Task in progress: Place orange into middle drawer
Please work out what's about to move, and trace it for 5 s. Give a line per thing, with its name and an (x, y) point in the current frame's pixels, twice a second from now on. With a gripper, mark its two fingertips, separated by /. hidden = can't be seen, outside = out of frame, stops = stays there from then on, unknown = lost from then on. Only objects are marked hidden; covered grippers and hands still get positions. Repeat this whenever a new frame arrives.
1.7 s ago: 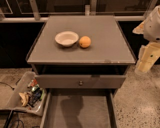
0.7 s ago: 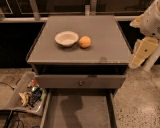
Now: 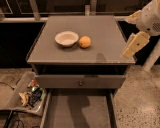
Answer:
robot gripper: (123, 57)/(126, 20) (114, 56)/(119, 20) (105, 56)/(112, 20) (98, 54)/(107, 20) (95, 54)/(105, 24) (93, 53)/(104, 26) (91, 51)/(103, 26) (89, 50)/(101, 25) (84, 47)/(96, 24) (81, 47)/(94, 27) (80, 48)/(92, 29)

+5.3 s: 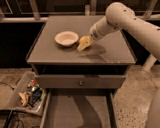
orange: (85, 42) (85, 42) (86, 41) (86, 41) (85, 40) (88, 37) (94, 38) (100, 46) (103, 60) (101, 72) (98, 75)
robot gripper: (79, 49)/(91, 31) (80, 46)/(87, 35) (81, 45)/(86, 36) (81, 45)/(86, 37) (80, 43)/(85, 35) (84, 42)/(88, 32) (90, 43)/(94, 31) (95, 52)/(101, 39) (96, 66)/(103, 51) (94, 78)/(101, 64) (92, 80)/(99, 67)

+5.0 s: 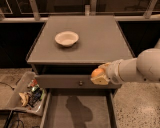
orange: (98, 75) (96, 84) (94, 93) (94, 98) (94, 100) (90, 100) (88, 100) (87, 103) (86, 106) (85, 108) (84, 109)
robot gripper: (92, 80)/(99, 67) (90, 89)/(97, 77) (88, 97)/(95, 86) (89, 102)/(95, 92) (89, 104)/(95, 94) (86, 104)/(92, 94) (84, 104)/(90, 95) (82, 107)/(89, 98) (82, 109)/(88, 101) (81, 112)/(87, 104) (80, 112)/(87, 104)

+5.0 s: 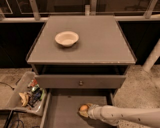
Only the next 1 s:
robot gripper: (80, 112)/(87, 104) (79, 115)/(88, 104) (77, 119)/(92, 102)

